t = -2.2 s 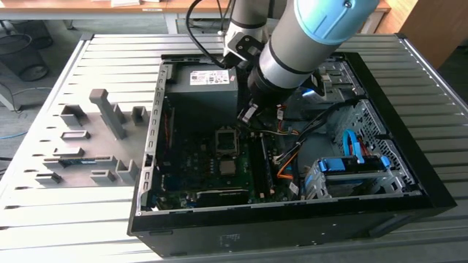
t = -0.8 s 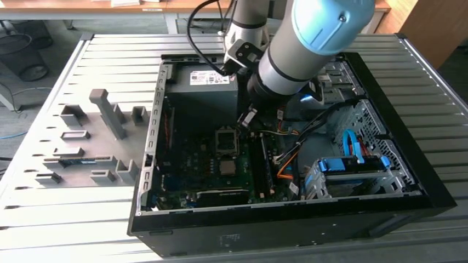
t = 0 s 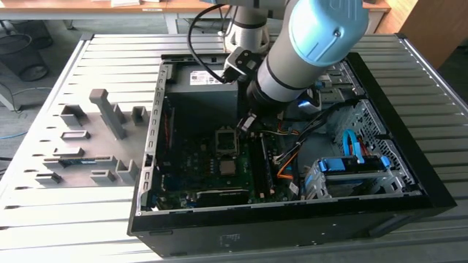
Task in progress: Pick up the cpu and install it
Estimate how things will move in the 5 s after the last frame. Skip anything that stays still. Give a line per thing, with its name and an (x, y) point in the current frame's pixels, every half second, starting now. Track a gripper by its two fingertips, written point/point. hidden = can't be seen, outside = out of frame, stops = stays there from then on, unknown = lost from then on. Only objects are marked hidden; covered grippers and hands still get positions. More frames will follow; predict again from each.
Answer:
gripper: (246, 123)/(246, 123) (246, 125)/(246, 125) (245, 127)/(245, 127) (244, 128)/(244, 128) (244, 129)/(244, 129) stops

